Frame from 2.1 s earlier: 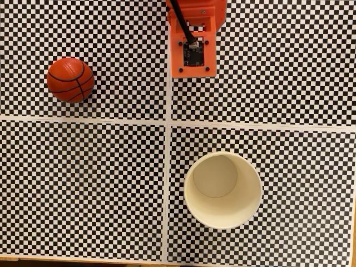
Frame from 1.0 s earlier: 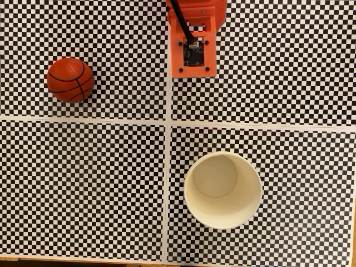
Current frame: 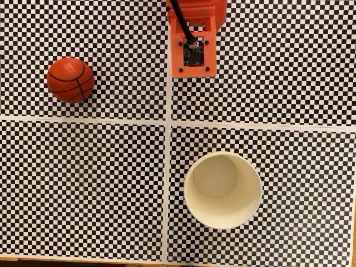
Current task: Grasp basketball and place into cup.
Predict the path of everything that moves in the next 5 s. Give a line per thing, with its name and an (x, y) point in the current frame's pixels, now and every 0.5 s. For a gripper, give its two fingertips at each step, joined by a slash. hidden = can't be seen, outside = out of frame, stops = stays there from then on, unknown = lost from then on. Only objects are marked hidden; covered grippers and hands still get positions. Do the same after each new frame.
orange robot gripper: (187, 47)/(198, 47) (187, 47)/(198, 47) (187, 47)/(198, 47) (188, 47)/(199, 47) (186, 47)/(196, 47) (171, 57)/(183, 58) (157, 59)/(169, 62) (142, 62)/(154, 66) (127, 65)/(140, 70) (98, 69)/(112, 75) (77, 72)/(93, 80)

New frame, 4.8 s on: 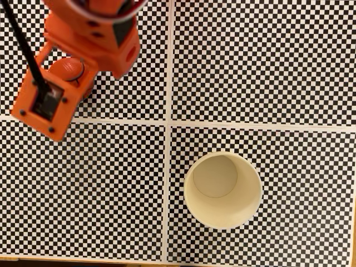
small orange basketball: (70, 80) hidden hidden hidden hidden (71, 80) (75, 82) (80, 86) (91, 100) hidden hidden
orange robot gripper: (81, 72)/(95, 78) (70, 72)/(91, 83) (59, 71)/(87, 87) (52, 71)/(86, 89) (52, 70)/(89, 90) (52, 68)/(92, 90) (52, 69)/(94, 93) (57, 75)/(93, 96) (71, 90)/(106, 110) (66, 130)/(100, 151) (82, 153)/(118, 170)

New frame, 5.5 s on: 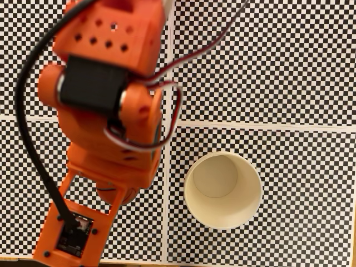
small orange basketball: (118, 182) (141, 187) (178, 194) (192, 196) (203, 199) (216, 202) (230, 206) (221, 184) stops
white paper cup: (223, 190) (223, 190) (229, 192) (229, 193) (229, 193) (228, 193) (228, 193) (230, 191) (229, 194) stops
orange robot gripper: (98, 176)/(137, 189) (120, 181)/(160, 193) (156, 188)/(198, 200) (169, 190)/(213, 202) (179, 192)/(225, 204) (193, 195)/(239, 208) (206, 197)/(253, 212) (199, 186)/(259, 208) (200, 187)/(258, 210) (190, 199)/(224, 206) (155, 170)/(178, 174)

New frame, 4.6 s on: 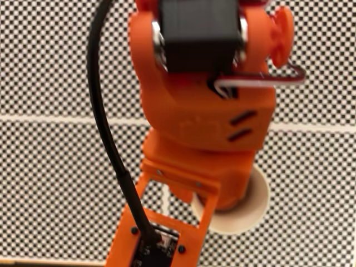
orange robot gripper: (187, 201)/(217, 206) (147, 162)/(168, 166) (141, 121)/(161, 123) (145, 116)/(163, 118) (148, 103)/(164, 105) (153, 94)/(168, 96) (161, 78)/(175, 79) (170, 61)/(182, 62) (183, 48)/(194, 49) (193, 46)/(203, 46) (197, 46)/(208, 45)

